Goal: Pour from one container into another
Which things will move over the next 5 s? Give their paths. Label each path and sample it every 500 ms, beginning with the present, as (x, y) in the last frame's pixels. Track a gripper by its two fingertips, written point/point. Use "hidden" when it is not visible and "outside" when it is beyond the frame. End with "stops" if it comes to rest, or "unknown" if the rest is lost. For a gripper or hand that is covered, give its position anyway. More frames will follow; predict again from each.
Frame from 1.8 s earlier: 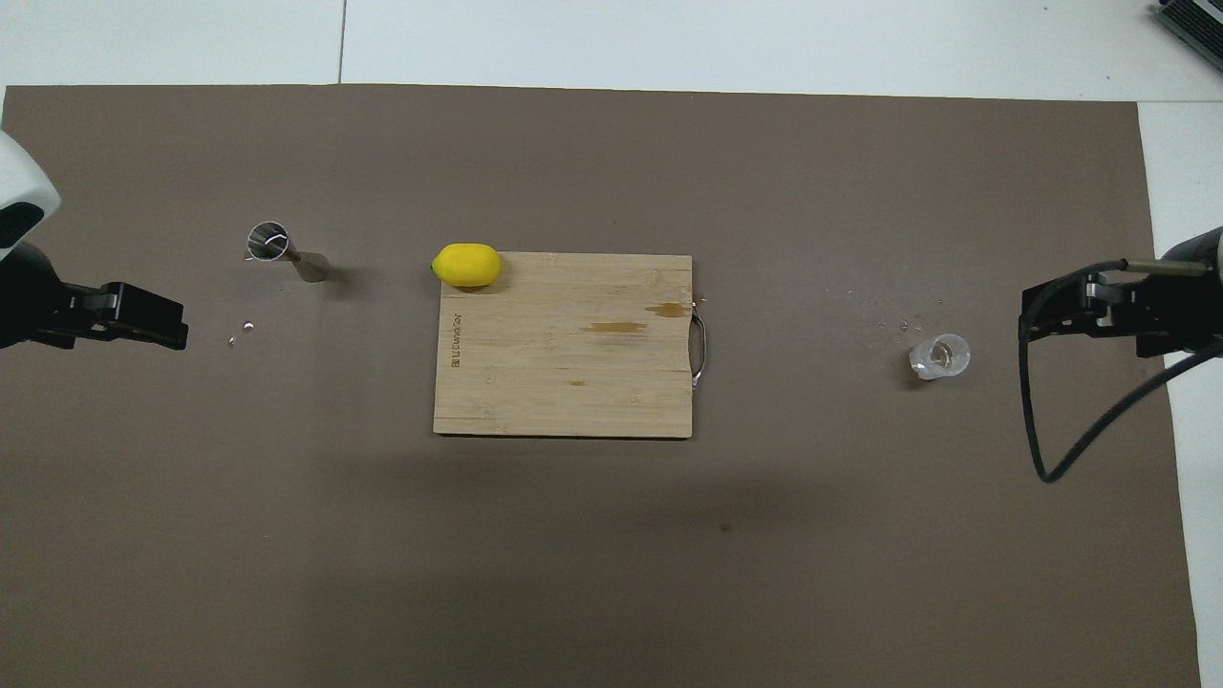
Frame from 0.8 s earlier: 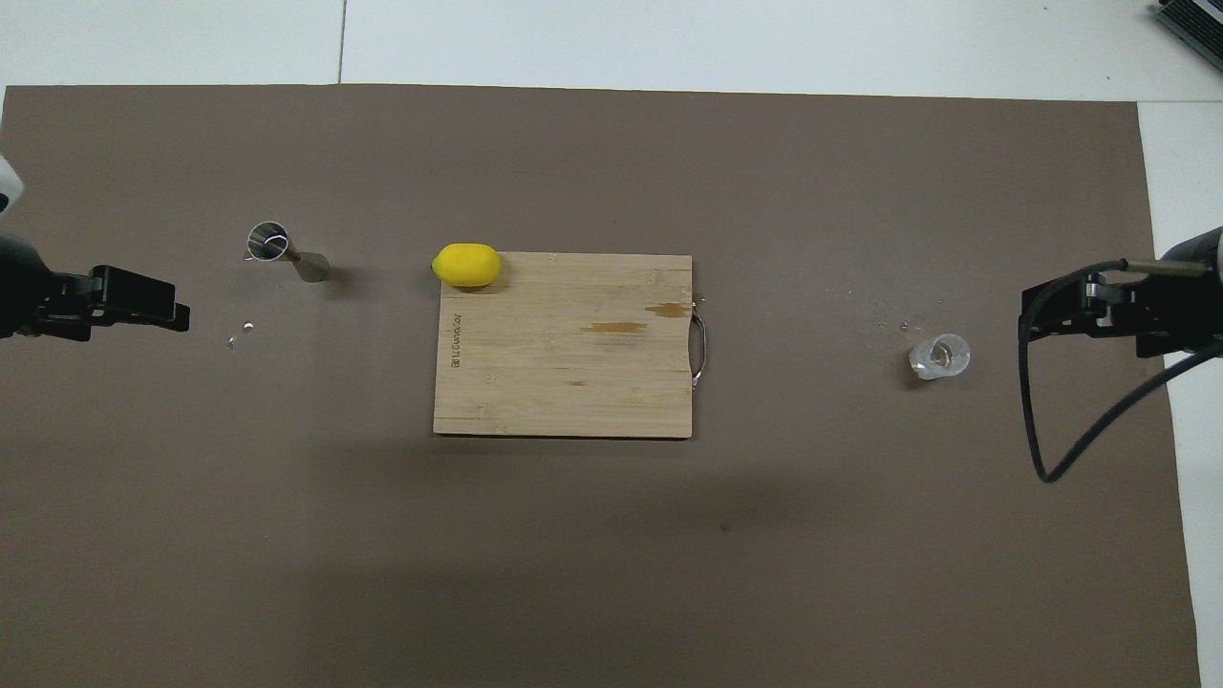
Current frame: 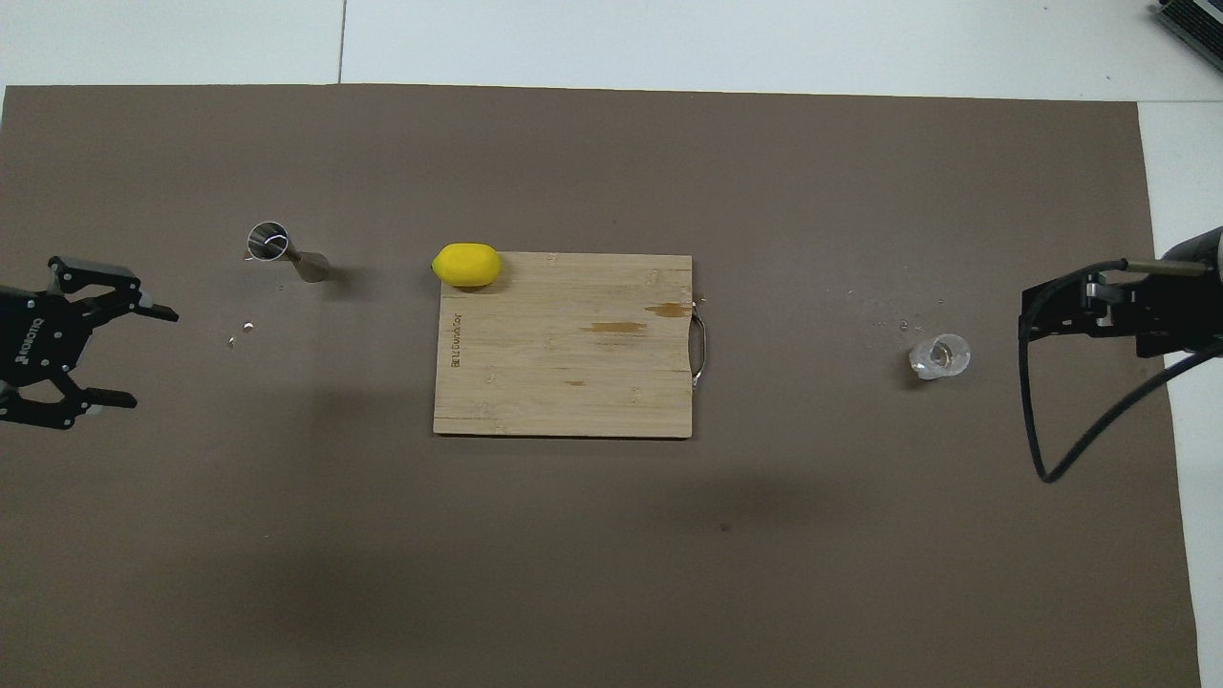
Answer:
steel jigger: (287, 252) (287, 252) (287, 252) (287, 252) (287, 252) (287, 252) (288, 252) (290, 252) (299, 251) (345, 227) (483, 221)
robot's left gripper: (166, 309)/(130, 391) (173, 215)/(205, 293) (196, 231)/(237, 291) (217, 233)/(260, 281) (235, 227)/(280, 272) (244, 227)/(285, 265) (250, 228)/(287, 263) (258, 229)/(292, 260) (261, 232)/(286, 254) (310, 204)/(333, 229) (454, 184)/(477, 211)

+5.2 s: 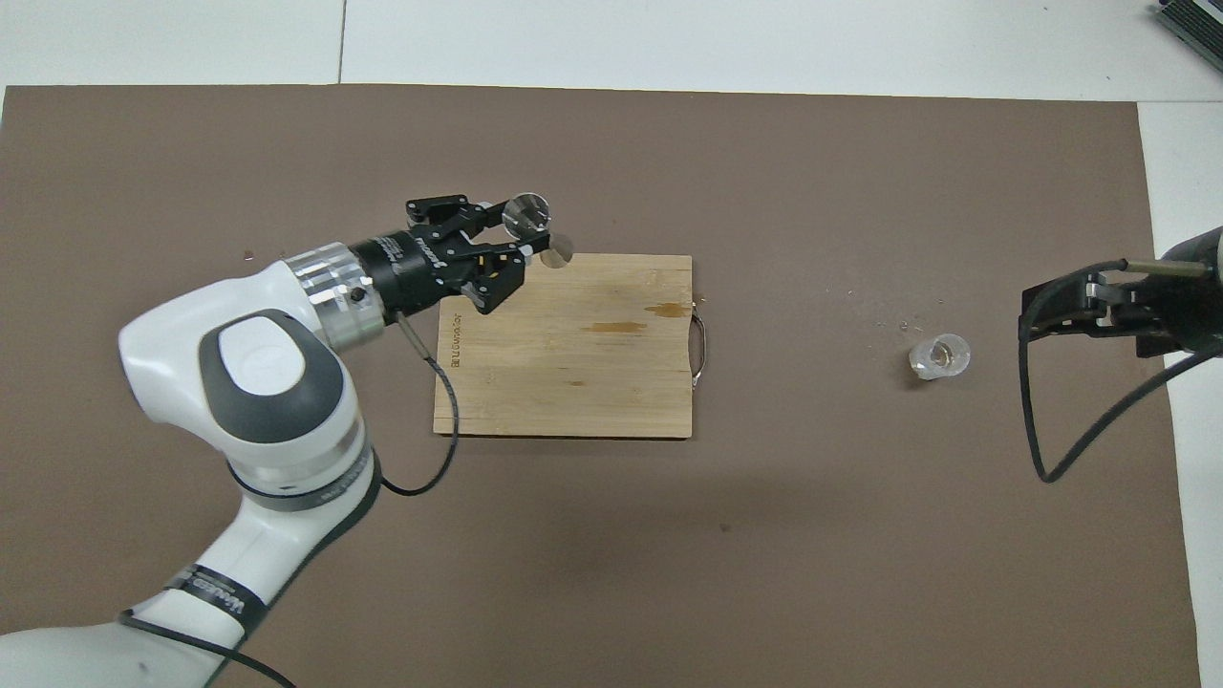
steel jigger: (537, 227) (620, 263) (643, 245) (646, 265) (647, 282) (645, 287) stops
robot's left gripper: (513, 203)/(539, 230) (609, 249)/(638, 275) (629, 224)/(657, 246) (640, 248)/(668, 271) (635, 263)/(662, 288) (630, 268)/(657, 292) (623, 265)/(655, 293) (601, 235)/(658, 288) (517, 172)/(567, 246) (378, 128)/(414, 219) (287, 152)/(288, 246)
robot's right gripper: (1138, 344)/(1027, 329) (1138, 344)/(1027, 329) (1138, 344)/(1027, 329) (1138, 344)/(1027, 329) (1138, 344)/(1027, 329) (1138, 345)/(1027, 331) (1141, 325)/(1033, 299) (1094, 308)/(1010, 257) (1044, 308)/(989, 246) (1024, 331)/(990, 265) (1002, 359)/(981, 296)

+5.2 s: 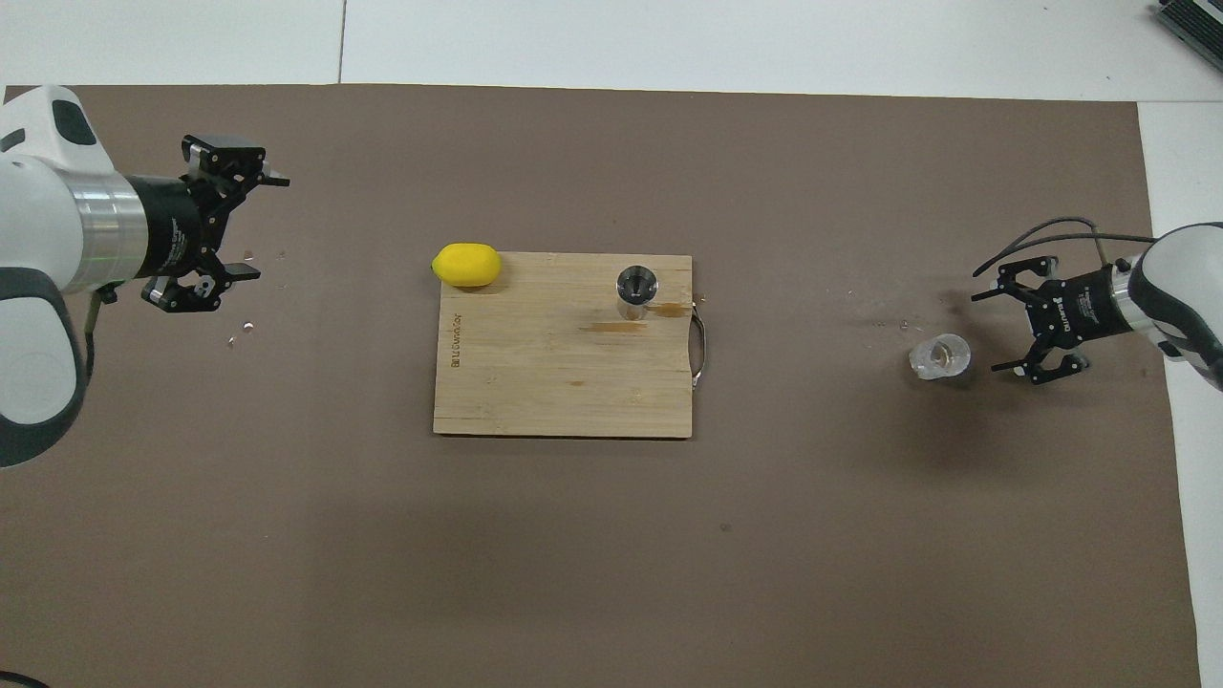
small clear glass: (938, 357) (938, 357) (937, 355) (930, 347) (909, 334) (862, 299) (799, 264) (730, 242) (689, 240) (681, 250) (672, 261)
robot's left gripper: (273, 181)/(245, 265) (220, 268)/(138, 305) (164, 301)/(68, 312) (159, 299)/(56, 301) (196, 307)/(95, 305) (166, 341)/(58, 340) (157, 345)/(47, 344) (169, 346)/(59, 344) stops
robot's right gripper: (993, 364)/(974, 301) (970, 377)/(952, 314) (949, 380)/(933, 320) (919, 367)/(911, 333) (895, 356)/(888, 322) (848, 324)/(844, 288) (789, 290)/(789, 253) (718, 270)/(723, 232) (680, 269)/(684, 230) (682, 283)/(678, 243) (692, 281)/(683, 242)

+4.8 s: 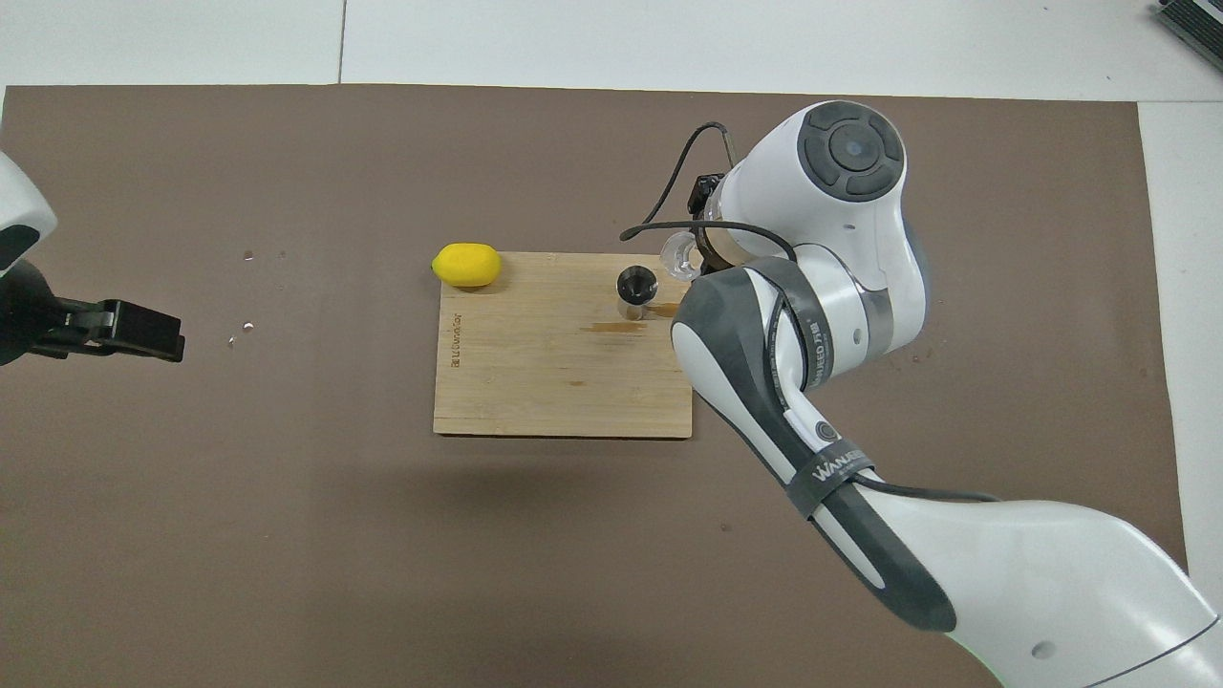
small clear glass: (682, 254) (663, 268) hidden hidden hidden hidden hidden hidden (692, 266) (736, 258) (827, 273)
robot's right gripper: (699, 278)/(692, 239) (685, 282)/(673, 243) (685, 281)/(667, 244) (691, 281)/(670, 246) (691, 281)/(668, 248) (695, 268)/(670, 235) (690, 265)/(665, 233) (694, 266)/(670, 233) (706, 271)/(687, 236) (747, 276)/(736, 239) (826, 297)/(818, 261)

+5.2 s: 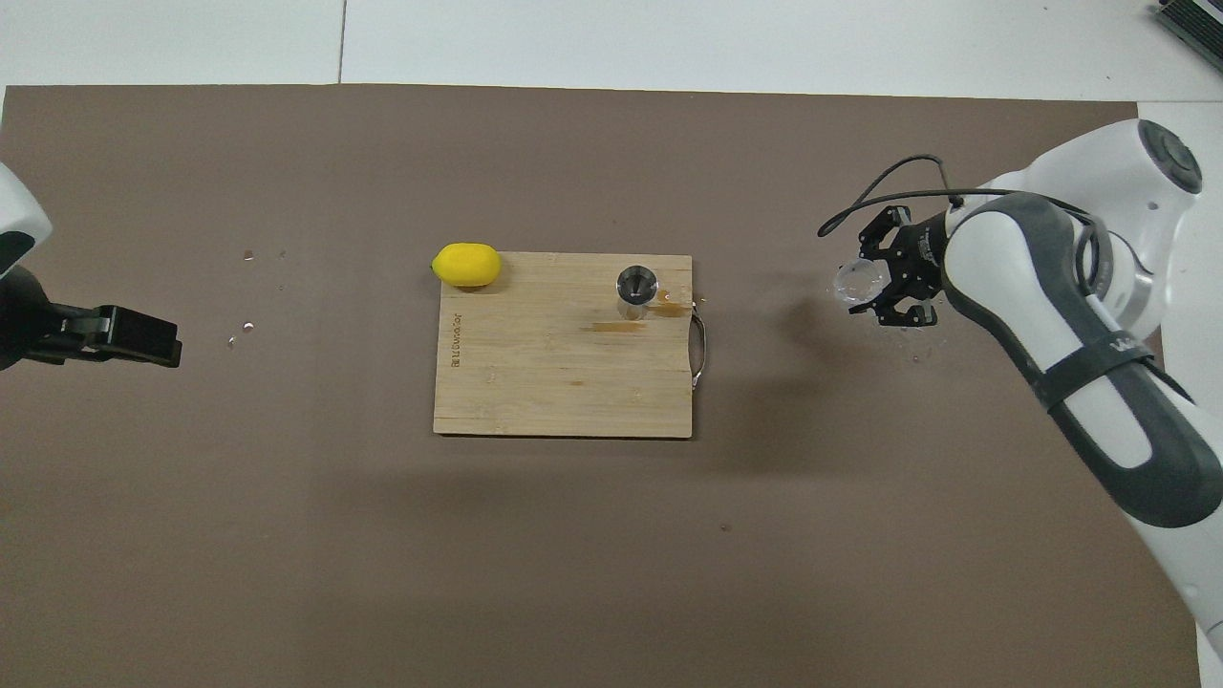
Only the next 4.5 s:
small clear glass: (862, 283) (890, 308) (918, 334) stops
robot's right gripper: (855, 308)/(847, 272) (905, 338)/(898, 303) (909, 353)/(901, 319) (920, 372)/(904, 311) (942, 350)/(928, 284) (969, 345)/(943, 279) (965, 361)/(906, 314) (1000, 354)/(920, 326) (1059, 333)/(963, 315) (1090, 346)/(987, 331)

